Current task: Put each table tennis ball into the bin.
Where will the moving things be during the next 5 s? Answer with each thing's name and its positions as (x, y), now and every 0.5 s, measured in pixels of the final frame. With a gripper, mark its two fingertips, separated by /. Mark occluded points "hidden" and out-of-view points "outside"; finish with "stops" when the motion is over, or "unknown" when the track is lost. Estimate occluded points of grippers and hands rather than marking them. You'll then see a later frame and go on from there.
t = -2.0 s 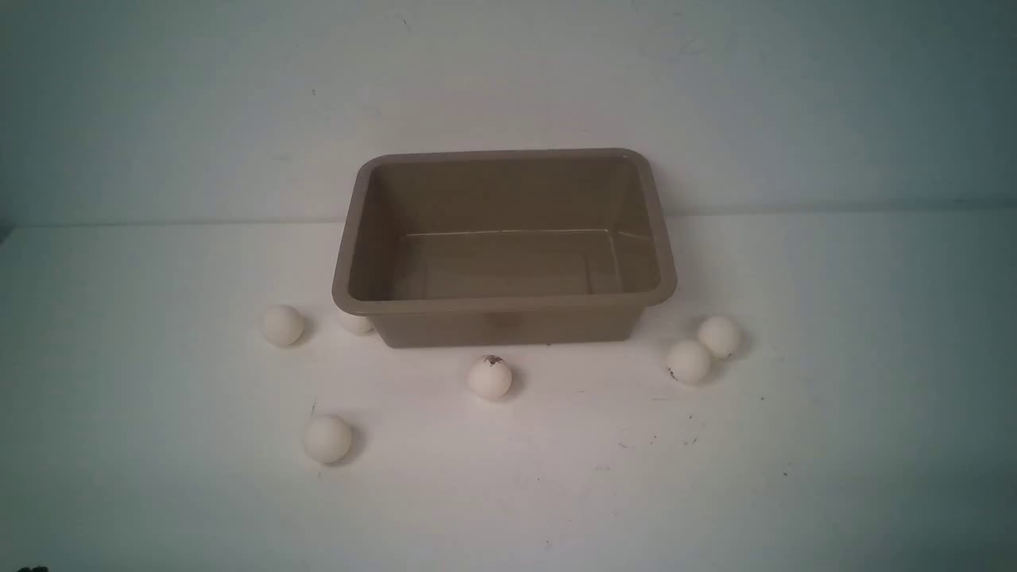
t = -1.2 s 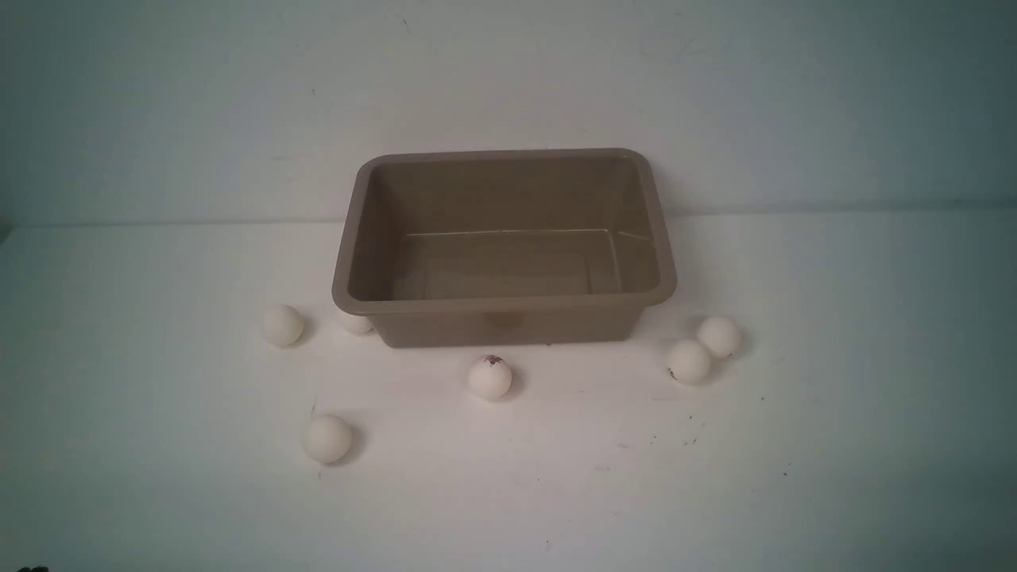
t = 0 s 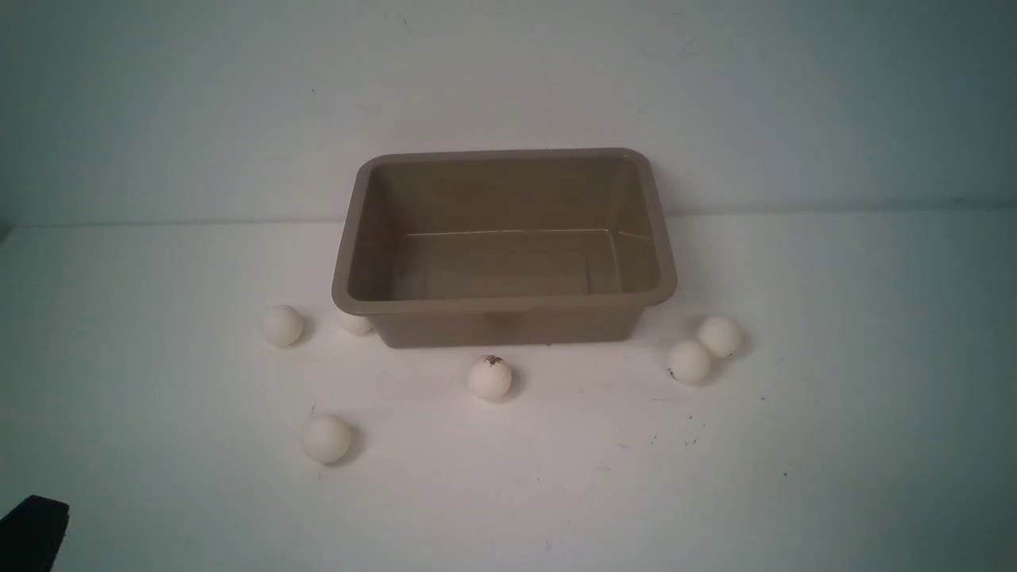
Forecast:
white table tennis ball: (327, 439) (327, 439) (327, 439) (327, 439) hidden hidden hidden hidden (432, 297) (472, 268) (512, 249)
left gripper: (38, 497)/(65, 505) (116, 384)/(124, 413) (254, 381)/(252, 414) (338, 378)/(343, 407) (341, 401)/(347, 433) (343, 398)/(350, 430) (354, 294)/(364, 321) (426, 214)/(434, 240) (420, 222)/(429, 256) (273, 111)/(275, 154) (251, 262)/(262, 300)
right gripper: outside outside (1009, 313)/(1007, 344) (1002, 316)/(999, 350) (1002, 317)/(998, 352) (1001, 318)/(998, 353) (1000, 319)/(997, 355) (996, 326)/(995, 361) (993, 334)/(992, 370) (1001, 342)/(1000, 378) (998, 345)/(998, 381)

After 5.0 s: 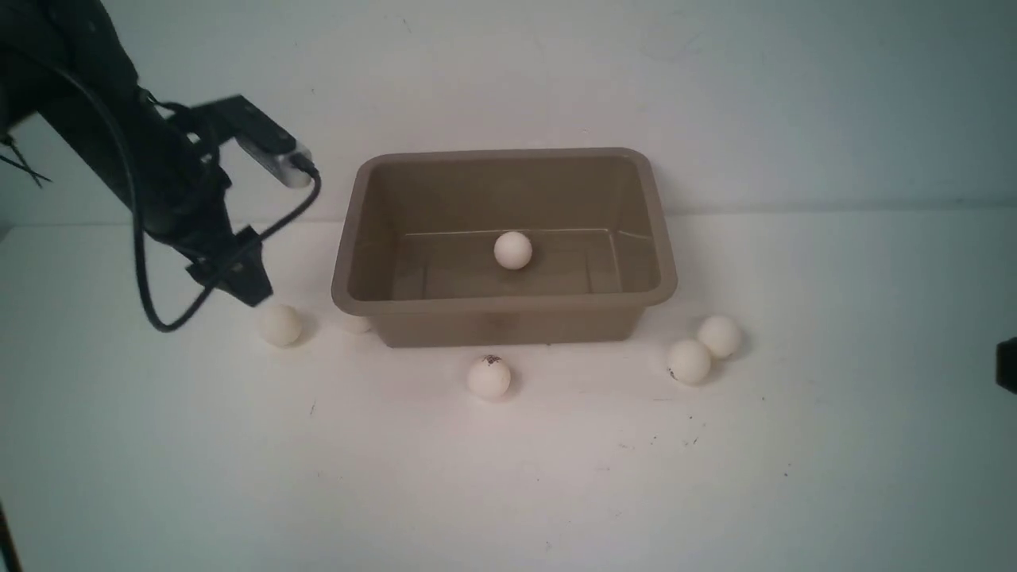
white table tennis ball: (512, 249) (555, 241) (566, 253) (561, 259) (556, 265) (549, 268) (539, 255) (526, 253) (519, 256) (522, 261) (527, 263)
white table tennis ball: (283, 326) (283, 326) (286, 329) (346, 297) (405, 265) (457, 247) (475, 282) (497, 288) (509, 290) (505, 290) (496, 288)
left gripper: (251, 262)/(262, 300) (286, 305)/(296, 343) (300, 316)/(308, 346) (361, 286)/(368, 315) (422, 256)/(427, 283) (471, 214)/(476, 242) (472, 126)/(481, 162) (331, 89)/(326, 113) (235, 218)/(241, 238) (240, 311)/(249, 329) (264, 322)/(284, 351)
right gripper: (998, 345)/(998, 381) (995, 354)/(993, 391) (995, 354)/(995, 391) (995, 353)/(995, 390) (996, 352)/(995, 389) (996, 351)/(995, 388) (996, 353)/(995, 389) (1003, 339)/(1001, 375) (1006, 333)/(1004, 369) (996, 355)/(994, 391) (987, 377)/(987, 412)

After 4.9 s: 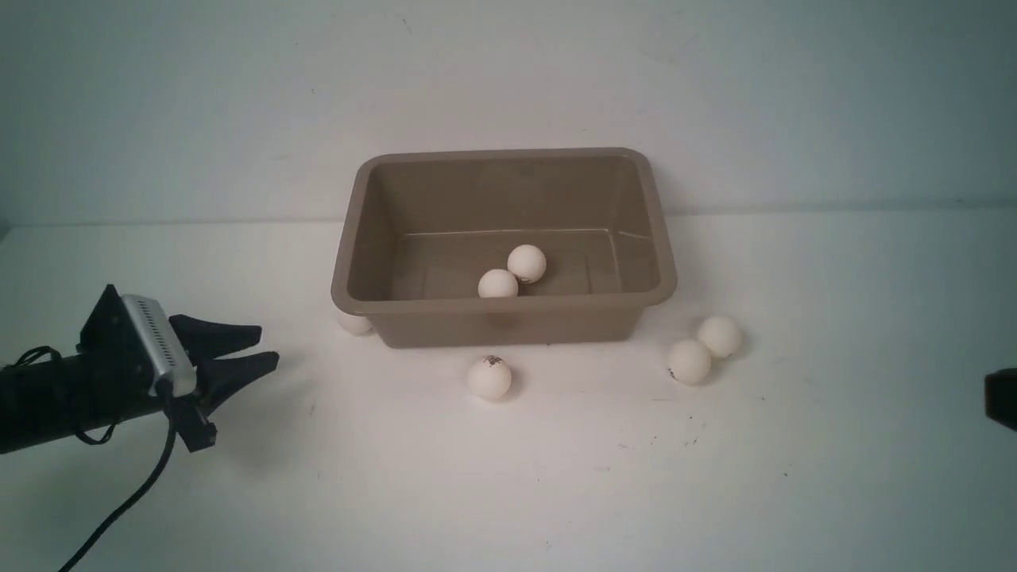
white table tennis ball: (356, 315) (356, 315) (356, 315) (356, 315) (346, 313) (298, 303) (250, 293) (309, 244) (417, 215) (455, 239) (456, 277)
left gripper: (261, 334)/(278, 361) (280, 275)/(307, 315) (312, 276)/(340, 316) (331, 290)/(354, 327) (338, 299)/(357, 333) (294, 290)/(314, 320) (250, 281)/(271, 307) (311, 230)/(333, 261) (421, 201)/(441, 233) (454, 193)/(465, 224) (447, 175)/(443, 209)
right gripper: (987, 378)/(987, 413) (988, 370)/(988, 407) (990, 367)/(990, 405) (992, 364)/(991, 402) (993, 360)/(992, 398) (994, 358)/(992, 397) (994, 357)/(993, 395) stops

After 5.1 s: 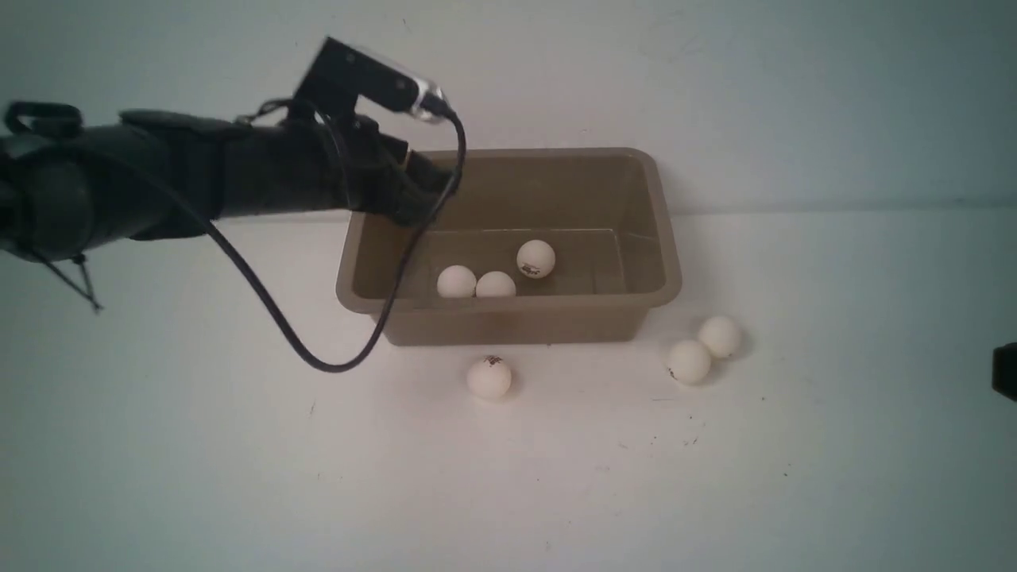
white table tennis ball: (489, 378) (489, 378) (489, 378) (489, 378) (491, 378) (496, 377) hidden (498, 357) (506, 354) stops
left gripper: (445, 172)/(439, 207) (393, 312)/(393, 351) (428, 381)/(442, 424) (523, 400)/(555, 450) (537, 379)/(555, 419) (544, 382)/(562, 420) (543, 378)/(562, 415) (527, 357)/(549, 392) (521, 354)/(551, 394) (524, 357)/(556, 399) (525, 358)/(557, 399)

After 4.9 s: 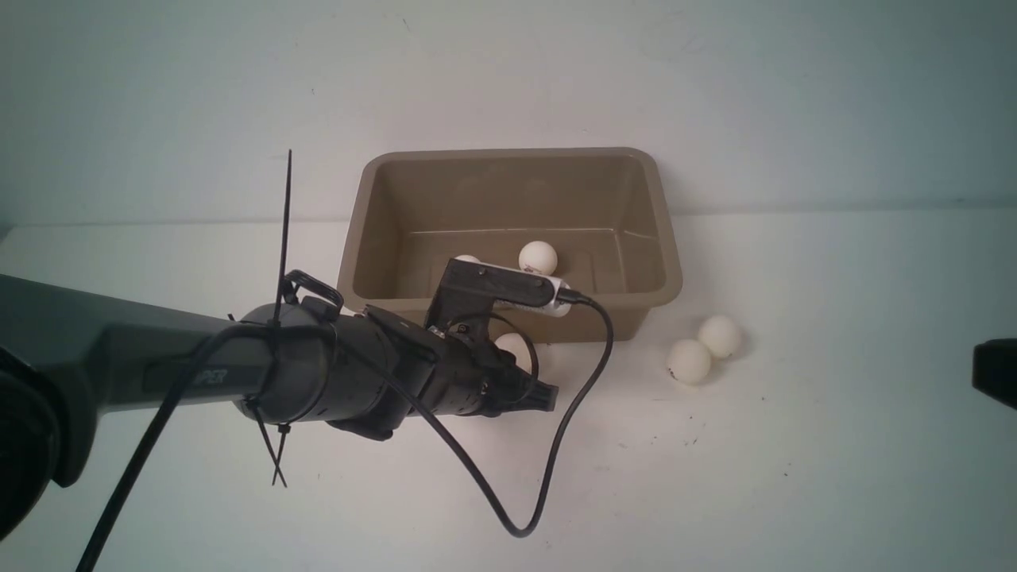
white table tennis ball: (510, 354) (511, 354) (512, 355) (512, 356) (515, 353) (516, 353) hidden hidden (510, 222) (478, 207) (501, 248)
left gripper: (524, 357)/(556, 399) (527, 359)/(561, 401) (536, 364)/(563, 403) (548, 369)/(564, 403) (555, 346)/(569, 380) (558, 354)/(572, 388) (548, 351)/(569, 383) (543, 415)/(569, 454) (539, 232)/(564, 284) (507, 210)/(527, 254) (522, 253)/(529, 301)

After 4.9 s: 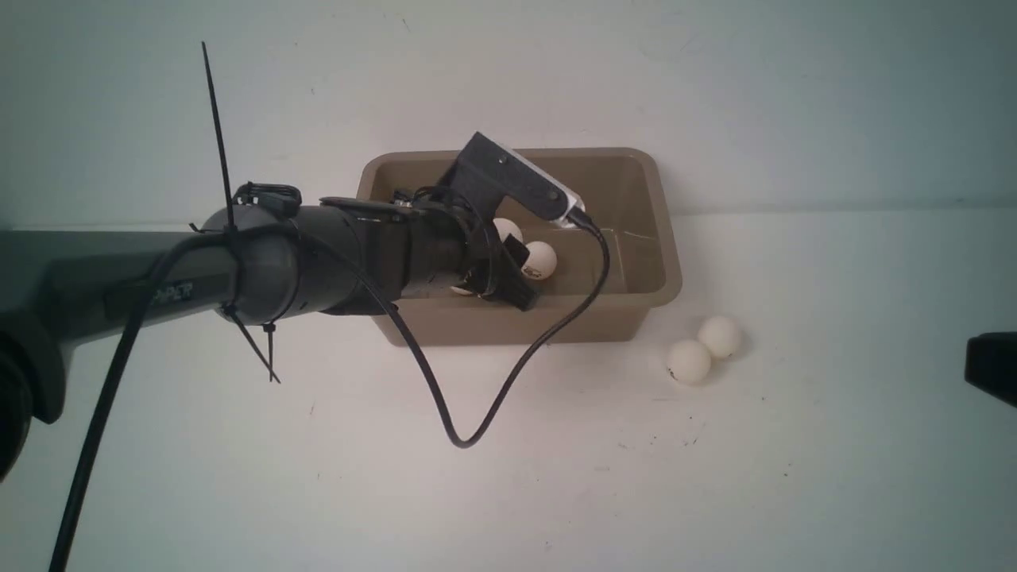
white table tennis ball: (501, 240) (501, 280) (435, 290) (412, 287) (417, 274) stops
white table tennis ball: (718, 337) (718, 337) (718, 337) (718, 337) (718, 337) (718, 337) (718, 337) (718, 337) (718, 337) (733, 288) (758, 207)
white table tennis ball: (688, 361) (688, 361) (688, 361) (688, 361) (688, 361) (688, 361) (688, 361) (688, 361) (688, 364) (692, 373) (699, 384)
left gripper: (524, 251)/(531, 299) (515, 262)/(520, 308) (442, 124)/(467, 186) (323, 91)/(360, 183) (173, 128)/(215, 261) (144, 162)/(185, 301) (146, 169)/(184, 307) (148, 170)/(186, 308) (152, 171)/(189, 310) stops
right gripper: (969, 340)/(966, 380) (969, 340)/(966, 380) (976, 326)/(972, 364) (936, 289)/(934, 321) (864, 235)/(867, 260) (766, 249)/(775, 273) (708, 255)/(730, 284) (680, 273)/(704, 307) (675, 299)/(697, 331) (684, 262)/(712, 291) (699, 186)/(733, 211)

